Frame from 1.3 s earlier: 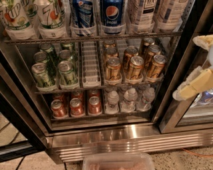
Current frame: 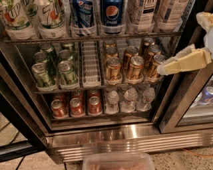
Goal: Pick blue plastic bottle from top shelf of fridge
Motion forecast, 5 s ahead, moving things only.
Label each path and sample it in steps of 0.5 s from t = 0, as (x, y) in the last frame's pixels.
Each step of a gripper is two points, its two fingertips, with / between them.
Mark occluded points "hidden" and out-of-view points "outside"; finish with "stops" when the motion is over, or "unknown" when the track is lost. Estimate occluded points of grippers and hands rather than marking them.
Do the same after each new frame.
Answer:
robot gripper: (159, 70)/(198, 17) (155, 60)/(203, 15) (151, 50)/(208, 14) (148, 42)/(212, 12) (147, 37)/(212, 9) (149, 27)/(202, 6) (152, 24)/(197, 6) (154, 21)/(193, 5) (156, 17)/(190, 3) (158, 13)/(189, 1) (160, 12)/(189, 1)

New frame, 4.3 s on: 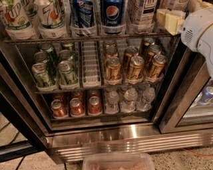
robot gripper: (157, 14)/(190, 1) (160, 12)/(189, 1) (159, 12)/(189, 2) (156, 13)/(190, 2) (156, 12)/(190, 2) (157, 11)/(189, 2) (157, 9)/(188, 1) (158, 9)/(187, 1) (158, 9)/(186, 2) (158, 9)/(185, 2) (157, 9)/(184, 2)

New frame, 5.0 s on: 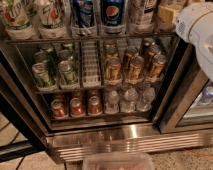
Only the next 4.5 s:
blue-labelled plastic tea bottle: (172, 6) (173, 2) (176, 0) (182, 6) (182, 23) (178, 26) (158, 35) (137, 47) (127, 58) (123, 64)
robot gripper: (157, 9)/(184, 2) (159, 3)/(185, 0) (163, 0)/(188, 0) (170, 9)/(197, 6) (165, 36)/(196, 25) (160, 39)/(191, 27) (141, 51)/(167, 37) (126, 67)/(148, 47) (120, 81)/(138, 55) (119, 90)/(134, 60)

